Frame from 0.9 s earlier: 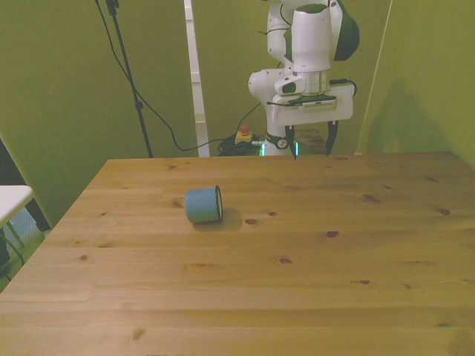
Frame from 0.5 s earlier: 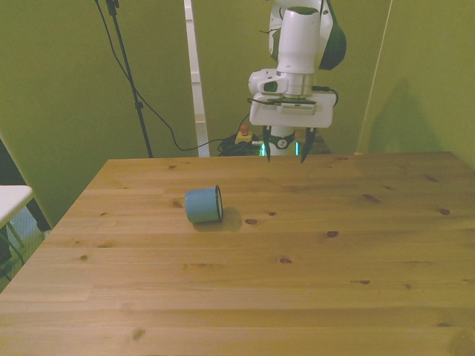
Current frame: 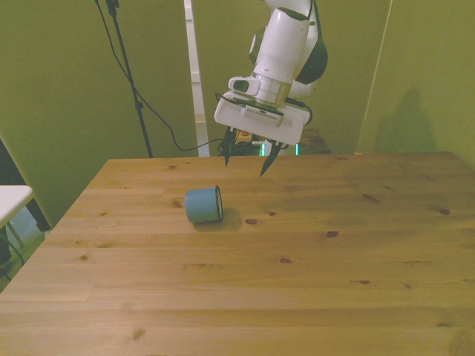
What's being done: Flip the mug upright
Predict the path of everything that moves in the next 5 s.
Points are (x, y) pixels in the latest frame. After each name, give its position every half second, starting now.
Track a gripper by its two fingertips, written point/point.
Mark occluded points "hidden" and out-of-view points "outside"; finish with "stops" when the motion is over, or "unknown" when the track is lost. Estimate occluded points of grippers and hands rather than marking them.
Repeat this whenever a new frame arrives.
blue enamel mug: (203, 205) (203, 205) (203, 205) (203, 205) (201, 206) (200, 206) (200, 206) (206, 208) (215, 205) (237, 200) (274, 205)
gripper: (229, 164)/(260, 174) (214, 167)/(244, 182) (207, 171)/(235, 190) (194, 175)/(220, 195) (182, 176)/(207, 200) (183, 184)/(207, 206) (183, 186)/(207, 208) (191, 192)/(204, 205) (198, 197)/(201, 201) (216, 198)/(216, 198) (267, 210)/(267, 210)

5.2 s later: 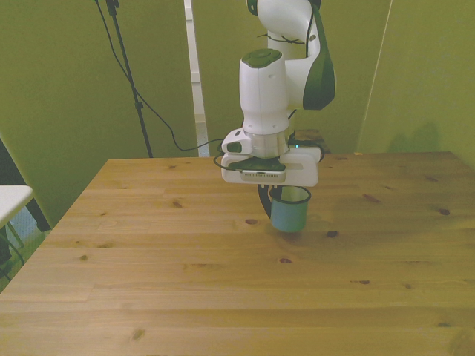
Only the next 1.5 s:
blue enamel mug: (289, 208) (294, 215) (298, 216) (298, 216)
gripper: (272, 215)/(272, 215) (277, 219)/(277, 219) (280, 219)/(280, 219) (275, 215)/(282, 215)

